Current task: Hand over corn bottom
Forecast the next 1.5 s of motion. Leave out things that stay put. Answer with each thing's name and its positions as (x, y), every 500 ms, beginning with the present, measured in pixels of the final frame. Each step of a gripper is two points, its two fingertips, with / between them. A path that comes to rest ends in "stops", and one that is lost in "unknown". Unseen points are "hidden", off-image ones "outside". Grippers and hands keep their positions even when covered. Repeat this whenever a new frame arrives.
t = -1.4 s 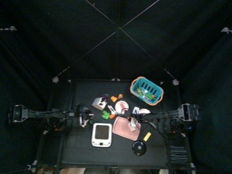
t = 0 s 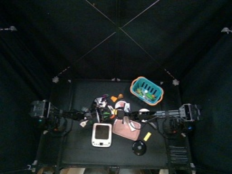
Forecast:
robot's left gripper: (111, 111)/(112, 116) (115, 111)/(116, 116) stops

